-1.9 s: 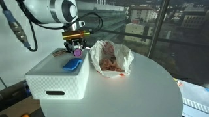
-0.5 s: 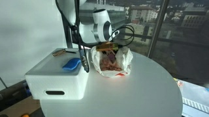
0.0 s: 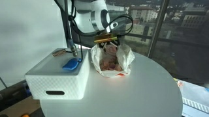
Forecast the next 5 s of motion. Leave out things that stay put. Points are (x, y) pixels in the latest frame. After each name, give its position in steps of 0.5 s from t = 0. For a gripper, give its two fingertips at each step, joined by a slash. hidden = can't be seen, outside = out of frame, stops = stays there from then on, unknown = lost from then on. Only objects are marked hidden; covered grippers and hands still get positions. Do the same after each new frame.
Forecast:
blue sponge: (73, 64) (73, 64) (73, 64) (72, 64) (73, 60) (82, 56) (98, 56) (107, 59) (103, 65) stops
gripper: (117, 50)/(106, 52) (103, 48)/(91, 50) (90, 55)/(77, 56) (81, 61)/(67, 61) (80, 60)/(71, 61) (85, 52)/(83, 52) (100, 47)/(98, 47) (109, 52)/(108, 52) (110, 49)/(104, 50) (95, 41)/(83, 44) (75, 42)/(63, 44)

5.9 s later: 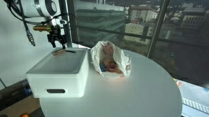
copper and black tool: (63, 52) (63, 52) (63, 52) (64, 51) (68, 46) (85, 37) (96, 45) (105, 56) (110, 62) (109, 69) (107, 73)
gripper: (64, 48)/(55, 48) (66, 49)/(58, 48) (67, 52)/(60, 51) (64, 52)/(62, 51) (71, 44)/(69, 44) (90, 31)/(87, 30) (102, 42)/(99, 41) (108, 55)/(105, 54) (115, 59)/(112, 59) (116, 62)/(111, 62) (119, 53)/(108, 54)

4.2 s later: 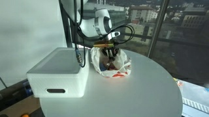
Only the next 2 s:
copper and black tool: (110, 64) (107, 72) (107, 73) stops
gripper: (114, 60)/(111, 60) (118, 59)/(110, 60) (119, 49)/(108, 50) (116, 47)/(105, 48) (104, 51)/(93, 51)

